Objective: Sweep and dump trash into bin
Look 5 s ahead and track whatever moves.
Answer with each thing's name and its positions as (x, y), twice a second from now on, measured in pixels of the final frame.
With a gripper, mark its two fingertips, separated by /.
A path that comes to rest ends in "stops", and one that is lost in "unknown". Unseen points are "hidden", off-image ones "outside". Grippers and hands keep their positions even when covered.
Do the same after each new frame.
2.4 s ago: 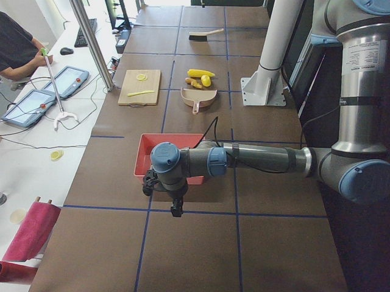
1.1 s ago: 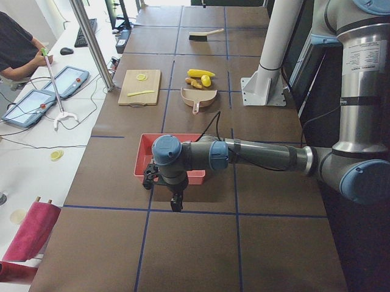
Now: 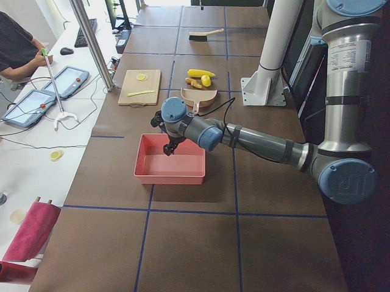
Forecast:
hand brush with black bristles: (204, 35) (204, 35) (204, 35) (204, 35) (204, 35) (204, 35) (203, 37) (202, 39) (201, 40) (200, 41) (199, 45)
robot's left gripper: (173, 152)/(186, 138) (172, 128)/(186, 116) (174, 114)/(189, 105) (181, 108)/(195, 101) (182, 106)/(196, 99) (183, 104)/(197, 97) (184, 104)/(198, 97) (186, 104)/(201, 99) (184, 106)/(198, 103) (188, 108)/(203, 105) (191, 108)/(204, 106)
robot's right gripper: (203, 11)/(202, 7) (203, 17)/(203, 13) (206, 21)/(206, 17) (209, 30)/(209, 25) (215, 35)/(215, 29) (218, 37)/(218, 32) (218, 37)/(218, 35) (218, 40)/(217, 38) (218, 41)/(217, 40) (216, 42)/(216, 41) (213, 46)/(212, 44)

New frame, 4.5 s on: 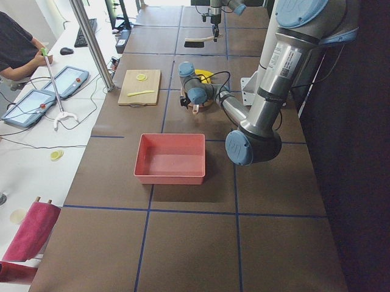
hand brush with black bristles: (200, 41) (198, 46) (197, 50) (198, 54) (202, 58) (206, 61) (210, 63) (210, 65) (209, 68) (207, 72) (206, 75)
robot's left gripper: (189, 108)/(203, 105) (191, 109)/(204, 106) (192, 110)/(204, 108) (193, 110)/(203, 108) (193, 109)/(200, 109) (193, 108)/(198, 108) (193, 108)/(198, 108) (196, 109)/(201, 108) (198, 108)/(203, 107) stops
robot's right gripper: (216, 43)/(216, 41) (213, 46)/(212, 45) (213, 51)/(212, 49) (214, 57)/(214, 55) (219, 61)/(219, 59) (223, 63)/(224, 61) (225, 65)/(225, 63) (225, 66)/(225, 64) (224, 69)/(224, 67) (224, 72)/(224, 70) (222, 77)/(223, 74)

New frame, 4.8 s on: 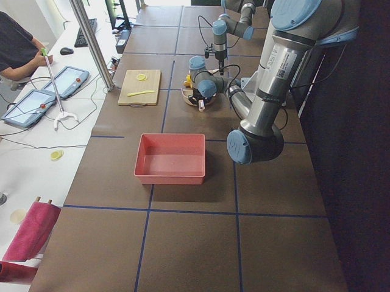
beige dustpan: (199, 97) (200, 97) (200, 97) (200, 97) (200, 97) (200, 97) (200, 96) (199, 95) (198, 94) (191, 95) (176, 109)
hand brush with black bristles: (207, 74) (206, 77) (205, 80) (204, 82) (205, 83) (206, 82) (207, 79) (208, 74) (208, 66) (207, 56) (204, 49)
yellow corn cob: (199, 78) (199, 82) (198, 85) (198, 88) (198, 89) (198, 88) (198, 87) (197, 87) (196, 85) (190, 86) (174, 100)
tan ginger root: (193, 85) (193, 88) (193, 91) (194, 94) (194, 94) (194, 94) (193, 93) (193, 92) (192, 92) (185, 93) (170, 109)
robot's left gripper: (199, 107)/(204, 107) (199, 107)/(204, 107) (201, 107)/(206, 107) (201, 107)/(206, 107) (201, 107)/(206, 106) (201, 107)/(206, 106) (200, 107)/(205, 106) (200, 105)/(205, 104) (199, 105)/(205, 104) (195, 103)/(200, 102) (180, 109)/(186, 107)
robot's right gripper: (223, 75)/(223, 73) (222, 79)/(222, 77) (221, 82)/(221, 80) (220, 84)/(220, 82) (221, 86)/(221, 84) (224, 86)/(224, 83) (225, 82)/(225, 80) (224, 77)/(224, 75) (226, 67)/(226, 65) (224, 57)/(225, 55) (221, 51)/(221, 49)

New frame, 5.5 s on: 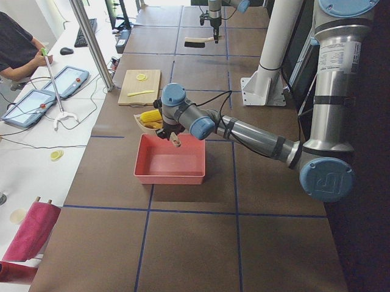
beige dustpan: (158, 125) (157, 147) (158, 155) (159, 160) (159, 161) (160, 153) (172, 129) (183, 105) (189, 102) (195, 102) (200, 102)
hand brush with black bristles: (200, 41) (199, 36) (199, 35) (200, 34) (200, 33) (201, 32) (202, 32) stops
yellow corn cob: (156, 115) (155, 135) (163, 141) (172, 145) (178, 148) stops
yellow lumpy toy potato: hidden (168, 145) (171, 148) (176, 153) stops
tan ginger root: (154, 125) (152, 146) hidden hidden hidden hidden hidden (160, 160) stops
robot's left gripper: (169, 139)/(175, 137) (169, 163)/(176, 160) (163, 176)/(170, 174) (159, 176)/(167, 176) (151, 171)/(159, 172) (148, 161)/(156, 162) (157, 138)/(165, 139) (179, 114)/(185, 113) (190, 110)/(196, 109) (193, 111)/(198, 110) (198, 112)/(203, 111)
robot's right gripper: (218, 44)/(218, 42) (215, 38)/(215, 35) (216, 36)/(216, 33) (216, 35)/(216, 33) (216, 35)/(216, 32) (217, 33)/(217, 31) stops

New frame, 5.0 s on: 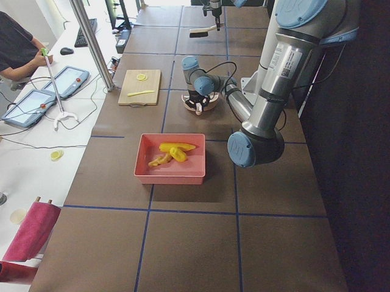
robot's left gripper: (198, 112)/(203, 111) (199, 111)/(204, 110) (194, 108)/(206, 107) (191, 104)/(205, 103) (189, 103)/(203, 103) (180, 108)/(196, 106) (157, 136)/(174, 130) (154, 173)/(165, 157) (163, 202)/(165, 179) (168, 209)/(170, 187) (175, 216)/(177, 194)
robot's right gripper: (219, 31)/(219, 30) (219, 32)/(219, 30) (220, 32)/(219, 30) (220, 35)/(219, 33) (219, 34)/(219, 32) (217, 29)/(217, 25) (213, 21)/(214, 17) (210, 14)/(210, 9) (209, 10)/(208, 5) (208, 8)/(207, 3) (206, 6)/outside

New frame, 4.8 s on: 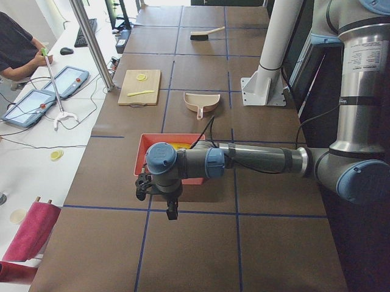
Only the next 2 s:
robot's left gripper: (175, 215)/(176, 193) (175, 219)/(177, 196) (180, 220)/(182, 198) stops

